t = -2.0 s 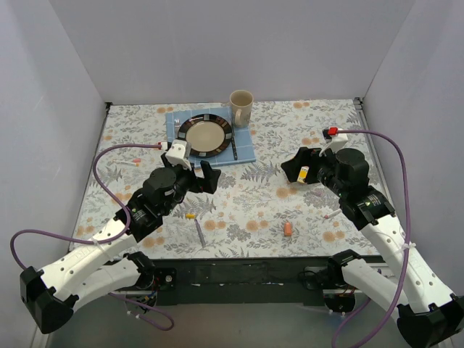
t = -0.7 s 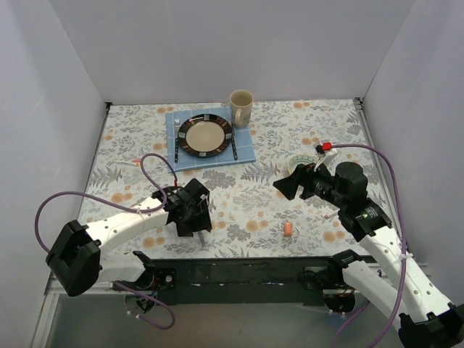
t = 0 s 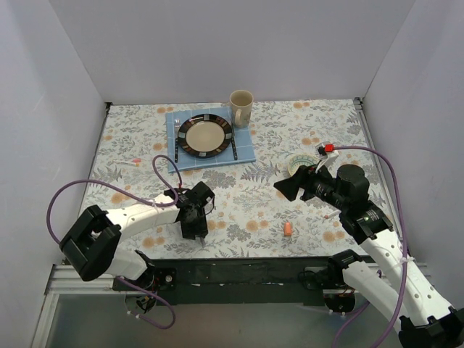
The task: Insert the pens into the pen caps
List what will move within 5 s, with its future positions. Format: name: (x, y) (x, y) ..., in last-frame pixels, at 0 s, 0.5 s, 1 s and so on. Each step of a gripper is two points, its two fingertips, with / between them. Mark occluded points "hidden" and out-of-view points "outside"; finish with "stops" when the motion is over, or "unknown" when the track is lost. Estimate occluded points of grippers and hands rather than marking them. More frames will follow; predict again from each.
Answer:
purple pen: (200, 232) (220, 219) (240, 206) (241, 207) (241, 202) (229, 175) (214, 173) (212, 173) (212, 174) (211, 174) (209, 173)
robot's left gripper: (195, 237)/(204, 236) (206, 232)/(209, 232) (240, 211)/(241, 211) (242, 213)/(244, 213) (247, 213)/(248, 213) (236, 191)/(239, 192) (218, 181)/(221, 183) (218, 181)/(221, 182) stops
robot's right gripper: (275, 183)/(289, 178) (268, 187)/(279, 186) (242, 201)/(251, 201) (238, 201)/(238, 201) (235, 193)/(235, 193) (271, 166)/(282, 171) (307, 167)/(323, 162) (310, 191)/(316, 183) (314, 195)/(321, 186) (313, 200)/(320, 192) (311, 196)/(315, 191)

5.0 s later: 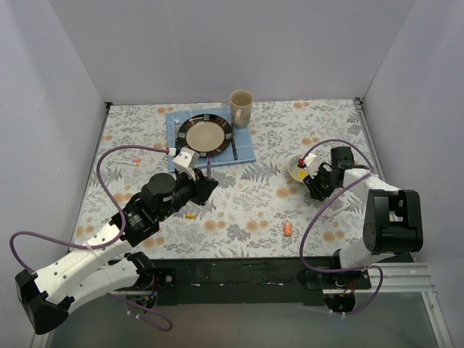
purple pen: (209, 173) (210, 172) (219, 183) (231, 191) (242, 193) (245, 194) (246, 194) (245, 194) (244, 194) (245, 179) (242, 179)
translucent purple pen cap: hidden hidden hidden hidden hidden (247, 166) (247, 171) (246, 176) (245, 182) (245, 167) (242, 167)
robot's left gripper: (215, 179)/(218, 181) (215, 178)/(218, 179) (225, 187)/(227, 188) (237, 207)/(239, 207) (250, 208)/(252, 209) (253, 209)/(254, 210) (253, 208)/(254, 209) (253, 208)/(254, 209) (252, 206)/(254, 207) (254, 193)/(255, 194) (249, 191)/(251, 193)
robot's right gripper: (311, 196)/(315, 191) (309, 197)/(310, 195) (285, 202)/(286, 201) (267, 182)/(269, 181) (253, 159)/(254, 158) (246, 164)/(247, 164) (246, 166)/(247, 165) (245, 171)/(246, 171) (244, 177)/(245, 176) (241, 181)/(248, 176) (233, 158)/(242, 150)

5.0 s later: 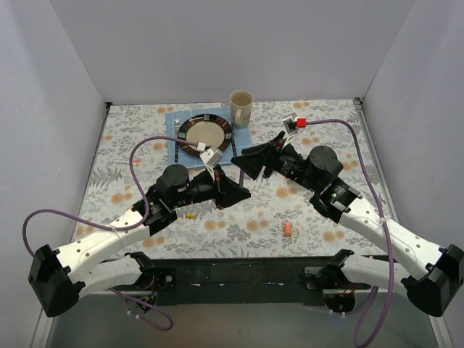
purple pen: (241, 179) (244, 185) (242, 182) (238, 180) (233, 177) (219, 152) (215, 197) (217, 200) (233, 204) (237, 205) (231, 206)
translucent purple pen cap: (242, 167) (245, 174) (245, 172) (241, 170) (237, 168) (222, 140) (216, 186) (215, 189) (233, 193) hidden (232, 193)
robot's left gripper: (249, 192)/(251, 194) (249, 195)/(251, 197) (248, 191)/(250, 192) (242, 188)/(244, 189) (237, 189)/(239, 190) (223, 161)/(225, 162) (218, 208)/(220, 207) (219, 214)/(222, 213) (214, 215)/(224, 211) (169, 187)/(186, 174) (122, 161)/(128, 145)
robot's right gripper: (232, 158)/(241, 151) (236, 164)/(236, 164) (240, 162)/(240, 161) (234, 159)/(235, 159) (234, 161)/(234, 160) (231, 173)/(245, 168) (250, 188)/(268, 184) (253, 205)/(269, 202) (240, 213)/(254, 211) (232, 208)/(244, 208) (237, 201)/(249, 199)

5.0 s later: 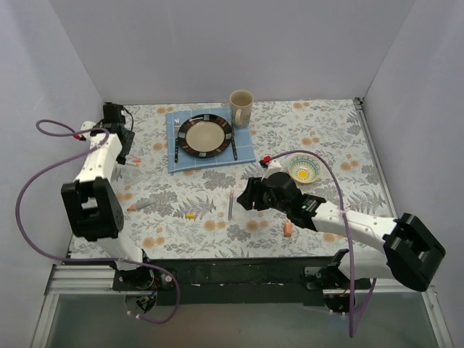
white pen with yellow tip: (126, 163) (126, 163) (127, 169) (130, 179) (177, 165) (203, 164) (208, 168) (210, 172) (236, 171) (247, 175) (251, 181)
robot's left gripper: (120, 160)/(125, 144) (120, 169)/(123, 160) (119, 171)/(121, 165) (123, 180)/(124, 177) (174, 159)/(177, 157) (201, 161)/(204, 159) (206, 164)/(208, 163) (207, 165)/(211, 163) (187, 178)/(197, 164) (171, 204)/(180, 186) (184, 223)/(192, 208)
robot's right gripper: (238, 199)/(249, 197) (240, 194)/(252, 191) (242, 193)/(254, 189) (240, 194)/(252, 190) (220, 188)/(234, 180) (207, 184)/(219, 179) (201, 177)/(206, 175) (203, 179)/(204, 179) (231, 179)/(231, 178) (241, 184)/(242, 184) (245, 189)/(245, 188)

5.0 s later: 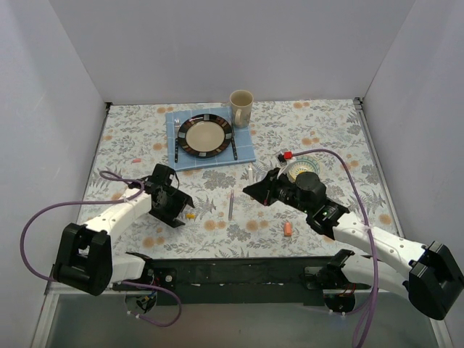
white pen with yellow tip: (251, 181) (253, 182) (255, 180) (257, 180) (259, 180) (264, 180) (267, 178) (272, 178) (274, 178) (276, 179) (279, 179)
robot's left gripper: (183, 223)/(192, 207) (185, 227)/(192, 215) (185, 223)/(191, 214) (179, 214)/(186, 206) (184, 182)/(196, 183) (190, 195)/(194, 203) (184, 214)/(185, 223) (186, 211)/(187, 218) (190, 216)/(192, 221) (189, 215)/(190, 220) (184, 215)/(185, 220)
robot's right gripper: (245, 188)/(245, 188) (246, 189)/(247, 188) (248, 186)/(249, 186) (251, 186)/(251, 186) (252, 186)/(253, 185) (258, 186)/(259, 186) (261, 183)/(262, 183) (265, 183)/(266, 183) (266, 183)/(267, 183) (269, 185)/(269, 185) (271, 184)/(272, 184)

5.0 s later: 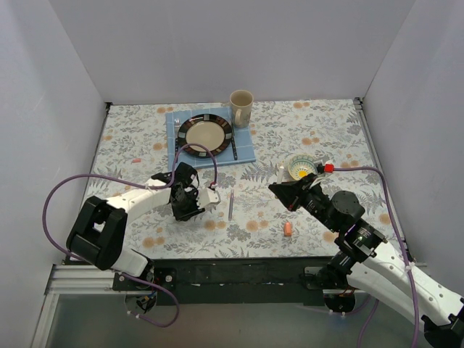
white pen with yellow tip: (279, 179) (281, 180) (276, 185) (259, 196) (242, 194) (238, 193) (236, 190) stops
yellow pen cap: hidden hidden (204, 205) (230, 176) (233, 162) (232, 165) (233, 169) (234, 174) stops
robot's left gripper: (184, 215)/(186, 220) (184, 216)/(184, 219) (206, 200)/(208, 202) (231, 170)/(233, 171) (232, 157)/(233, 157) (231, 159)/(232, 159) (232, 163)/(233, 163) (233, 166)/(234, 167) (234, 173)/(235, 174) (235, 180)/(239, 190) (239, 169)/(242, 182)
robot's right gripper: (271, 184)/(272, 184) (274, 183)/(275, 183) (269, 190)/(270, 190) (252, 202)/(253, 202) (236, 199)/(236, 199) (232, 199)/(233, 199) (231, 198)/(231, 198) (230, 199)/(230, 199) (230, 201)/(231, 200) (229, 197)/(230, 196) (229, 201)/(229, 200)

